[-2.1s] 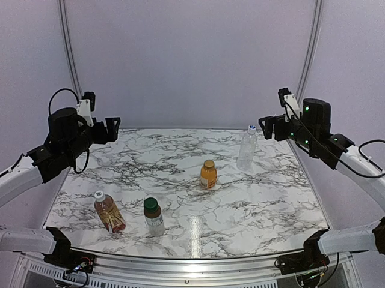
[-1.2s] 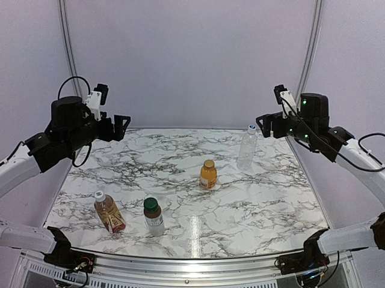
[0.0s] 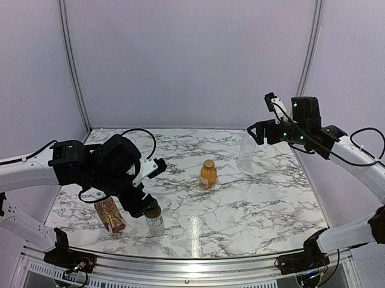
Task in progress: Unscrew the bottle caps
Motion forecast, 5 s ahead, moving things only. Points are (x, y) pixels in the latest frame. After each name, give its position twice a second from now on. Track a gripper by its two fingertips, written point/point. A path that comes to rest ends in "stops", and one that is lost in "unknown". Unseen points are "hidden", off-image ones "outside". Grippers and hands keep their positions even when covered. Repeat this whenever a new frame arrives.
clear bottle with brown and white label: (154, 218) (154, 218) (160, 214) (186, 193) (206, 177) (212, 176) (213, 177) (212, 175) (214, 175) (214, 174) (210, 173)
green bottle cap: (150, 204) (150, 204) (155, 200) (176, 175) (192, 154) (197, 151) (198, 152) (197, 151) (198, 152) (200, 150) (200, 145)
robot's left gripper: (142, 188)/(156, 208) (148, 199)/(156, 212) (152, 198)/(158, 207) (178, 169)/(184, 177) (192, 154)/(198, 160) (197, 153)/(203, 158) (197, 154)/(204, 159) (197, 153)/(203, 157) (194, 153)/(205, 160) (181, 137)/(192, 149) (192, 130)/(197, 141)
robot's right gripper: (248, 130)/(268, 125) (247, 133)/(267, 128) (247, 135)/(266, 130) (241, 148)/(255, 136) (216, 175)/(224, 152) (202, 180)/(208, 160) (202, 178)/(207, 159) (202, 178)/(207, 161) (204, 177)/(207, 166) (206, 176)/(208, 166) (202, 171)/(202, 161)

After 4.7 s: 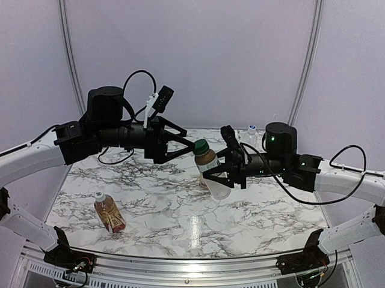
clear bottle with brown and white label: (212, 173) (208, 172) (206, 173) (209, 165) (209, 163) (208, 173) (207, 178) (207, 179) (206, 177) (208, 167) (209, 168)
green bottle cap: (201, 147) (199, 143) (198, 144) (200, 136) (199, 136) (196, 146) (196, 149) (196, 149) (196, 148) (195, 139) (195, 141)
robot's left gripper: (185, 133)/(194, 147) (196, 133)/(200, 143) (201, 139)/(203, 144) (198, 133)/(203, 136) (194, 135)/(202, 135) (192, 128)/(201, 136) (200, 140)/(201, 151) (202, 144)/(202, 151) (201, 143)/(202, 148) (195, 136)/(202, 136) (193, 134)/(205, 134)
robot's right gripper: (204, 174)/(205, 163) (201, 172)/(201, 162) (200, 173)/(199, 164) (200, 162)/(203, 154) (200, 161)/(205, 153) (200, 175)/(200, 166) (201, 181)/(197, 171) (202, 179)/(198, 171) (201, 176)/(198, 168) (199, 165)/(202, 157) (200, 168)/(202, 159)

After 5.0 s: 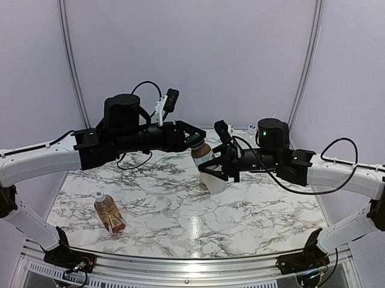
clear bottle with brown and white label: (209, 167) (206, 179) (206, 180) (206, 181) (205, 180) (205, 174) (204, 169) (204, 176) (203, 182) (204, 182) (202, 176)
green bottle cap: (195, 140) (192, 153) (193, 154) (193, 154) (192, 153) (191, 147) (190, 143) (190, 151) (190, 156) (190, 155) (189, 150)
robot's left gripper: (194, 134)/(204, 134) (194, 138)/(199, 151) (200, 150)/(200, 158) (199, 148)/(200, 158) (199, 148)/(199, 154) (190, 139)/(197, 140) (189, 139)/(196, 139) (184, 130)/(195, 134) (192, 140)/(193, 154) (195, 148)/(195, 158) (193, 145)/(195, 151)
robot's right gripper: (200, 167)/(202, 158) (200, 180)/(197, 171) (201, 182)/(197, 173) (201, 183)/(196, 174) (200, 182)/(196, 174) (196, 168)/(198, 160) (196, 168)/(198, 159) (198, 178)/(196, 169) (199, 184)/(194, 176) (200, 184)/(194, 176) (196, 178)/(193, 170)

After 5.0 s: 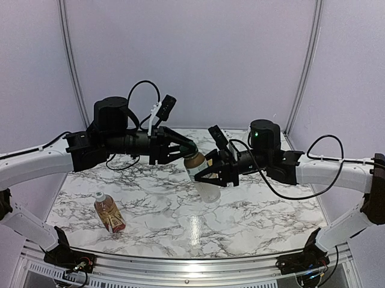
clear bottle with brown and white label: (202, 176) (202, 175) (201, 174) (201, 177) (202, 182) (202, 182) (202, 183) (200, 173) (200, 167) (202, 166) (207, 167)
green bottle cap: (189, 149) (189, 149) (188, 148) (188, 151) (189, 154) (189, 155) (188, 155) (186, 146) (181, 136) (173, 129) (164, 152)
robot's left gripper: (192, 144)/(195, 149) (185, 137)/(193, 137) (189, 138)/(200, 139) (189, 137)/(196, 149) (193, 145)/(193, 161) (194, 149)/(194, 161) (194, 149)/(193, 158) (189, 142)/(192, 146) (180, 130)/(186, 129) (172, 129)/(181, 127) (158, 150)/(167, 151)
robot's right gripper: (195, 176)/(193, 168) (193, 166)/(196, 158) (195, 172)/(195, 164) (196, 179)/(192, 170) (199, 183)/(192, 175) (199, 184)/(192, 177) (199, 185)/(192, 178) (192, 175)/(190, 167) (189, 165)/(193, 158) (192, 168)/(196, 159) (199, 167)/(202, 159)

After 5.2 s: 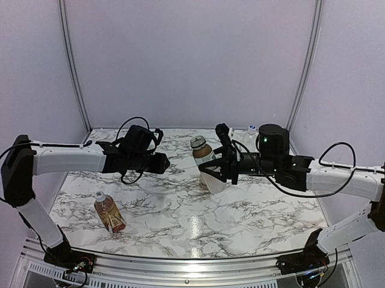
clear bottle with brown and white label: (209, 166) (212, 166) (213, 169) (214, 172) (211, 176) (207, 179) (206, 179) (205, 179) (190, 175) (155, 154) (154, 159)
green bottle cap: (162, 163) (156, 181) (156, 185) stops
robot's left gripper: (158, 162)/(168, 163) (152, 179)/(162, 181) (151, 181)/(162, 184) (145, 162)/(165, 166) (157, 136)/(172, 140) (184, 140)/(194, 149) (194, 151)/(201, 159) (198, 157)/(201, 161) (182, 154)/(188, 157) (148, 134)/(156, 136) (149, 141)/(157, 143)
robot's right gripper: (200, 166)/(203, 158) (204, 166)/(208, 159) (205, 170)/(208, 162) (205, 172)/(209, 164) (203, 176)/(206, 168) (199, 180)/(200, 172) (199, 181)/(199, 172) (198, 180)/(199, 172) (197, 182)/(202, 166) (197, 181)/(204, 166) (198, 178)/(206, 164)

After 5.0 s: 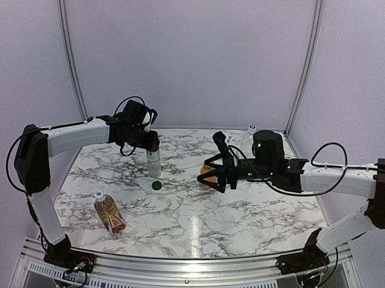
white-capped bottle with gold and red label: (109, 213) (109, 213) (109, 213) (109, 213) (109, 213) (109, 213) (113, 214) (140, 188) (171, 165) (180, 158) (182, 159)
robot's left gripper: (149, 141)/(157, 143) (143, 147)/(157, 150) (125, 135)/(147, 138) (100, 156)/(122, 156) (89, 187)/(105, 187) (96, 194)/(107, 195) (102, 194)/(108, 195) (125, 167)/(130, 168) (155, 143)/(159, 143) (163, 135)/(167, 135) (164, 135)/(167, 135)
robot's right gripper: (198, 178)/(206, 164) (199, 178)/(206, 164) (199, 178)/(206, 164) (197, 180)/(205, 167) (193, 183)/(202, 171) (192, 192)/(202, 179) (193, 191)/(203, 179) (184, 172)/(196, 158) (172, 164)/(183, 144) (170, 173)/(177, 156) (174, 165)/(178, 151)

